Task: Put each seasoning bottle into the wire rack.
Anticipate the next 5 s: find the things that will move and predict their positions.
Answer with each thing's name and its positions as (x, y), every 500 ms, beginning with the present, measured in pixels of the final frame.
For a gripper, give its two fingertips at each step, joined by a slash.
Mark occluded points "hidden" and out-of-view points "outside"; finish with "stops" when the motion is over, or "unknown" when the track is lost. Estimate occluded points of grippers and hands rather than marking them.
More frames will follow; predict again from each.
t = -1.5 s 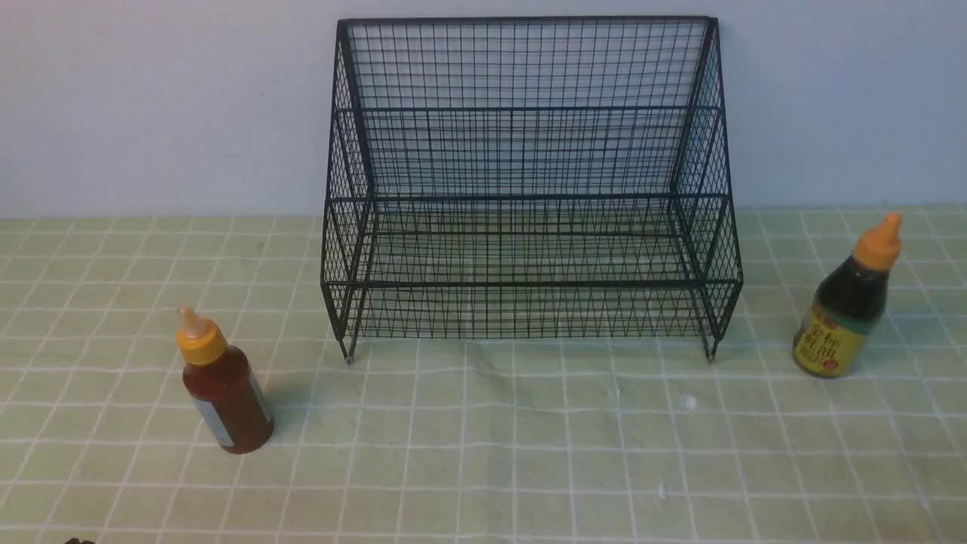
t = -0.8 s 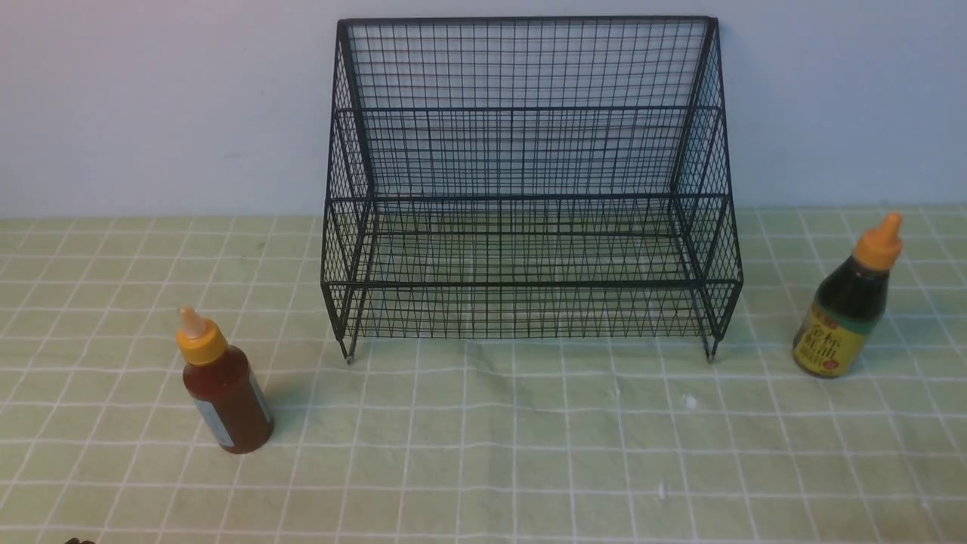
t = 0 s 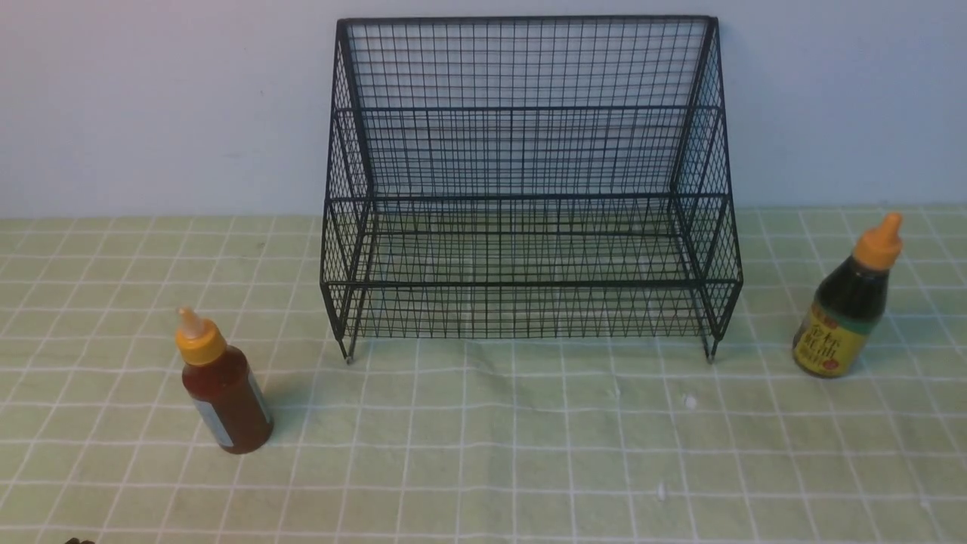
dark sauce bottle with yellow label: (846, 304) (846, 304) (846, 304) (846, 304) (845, 278) (840, 150) (795, 139) (722, 207) (674, 252) stops
robot's right gripper: outside outside (907, 173)/outside (838, 235)/(912, 235) (843, 270)/(885, 270) (881, 73)/(930, 73) (721, 79)/(764, 74) (664, 193)/(700, 187) (656, 191)/(704, 184) outside outside

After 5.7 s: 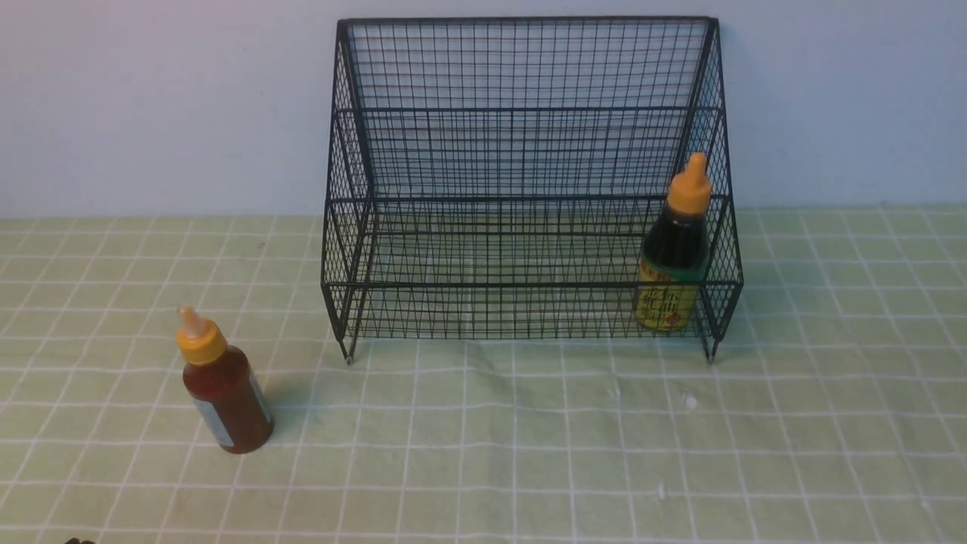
robot's left gripper: outside outside outside outside outside outside outside (14, 270)/(14, 270) (164, 332)/(164, 332) (138, 250)/(176, 263) (172, 314)/(243, 331)

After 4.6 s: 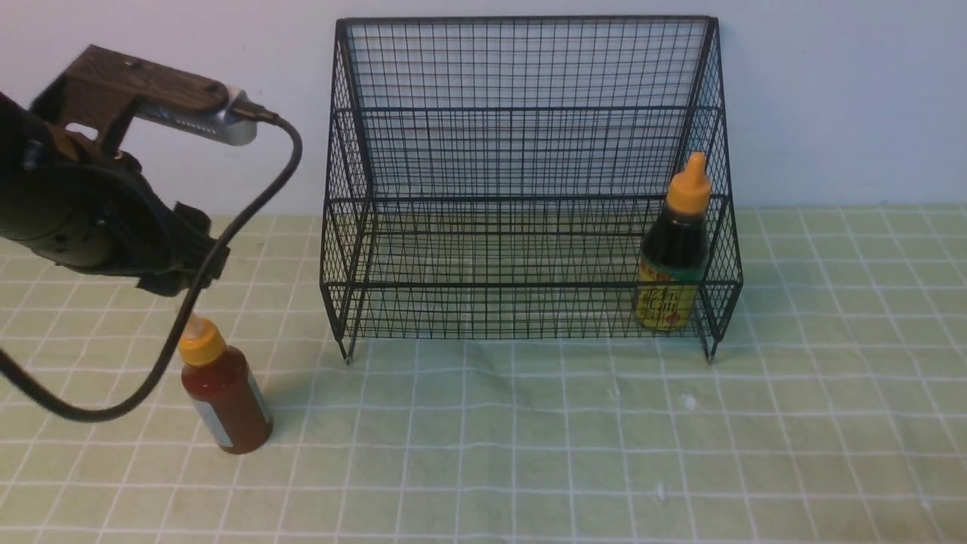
red sauce bottle with orange cap: (224, 387) (224, 387) (223, 388) (219, 351) (294, 255) (369, 215) (378, 239) (385, 258) stops
robot's left gripper: (145, 253)/(201, 272) (172, 332)/(241, 347) (181, 347)/(246, 361) (194, 326)/(231, 332) (268, 164)/(306, 167) (348, 196)/(381, 201) (361, 228)/(393, 236) (353, 222)/(404, 235) (303, 147)/(337, 157) (132, 237)/(132, 237) (44, 479)/(44, 479)

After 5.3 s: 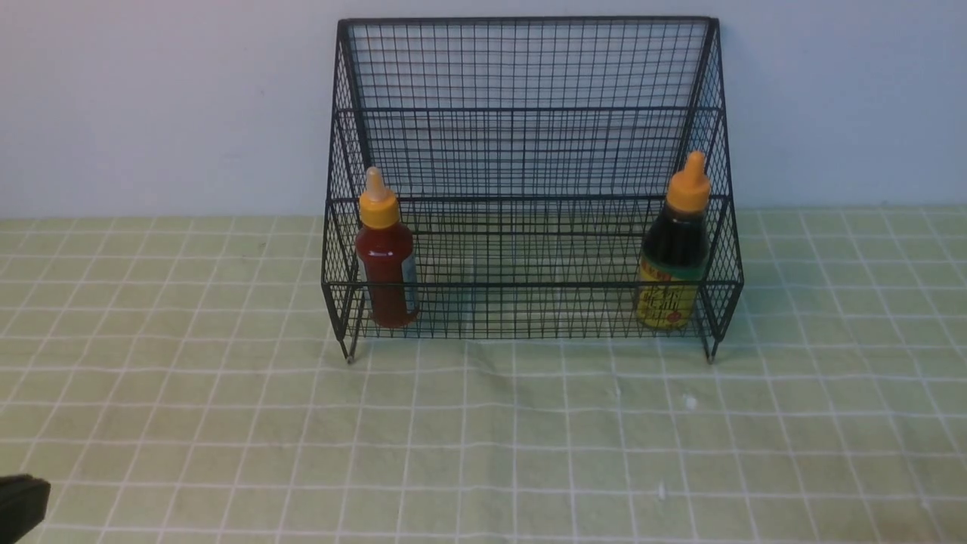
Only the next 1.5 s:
robot's left gripper: (27, 504)/(27, 504) (23, 517)/(23, 517) outside outside

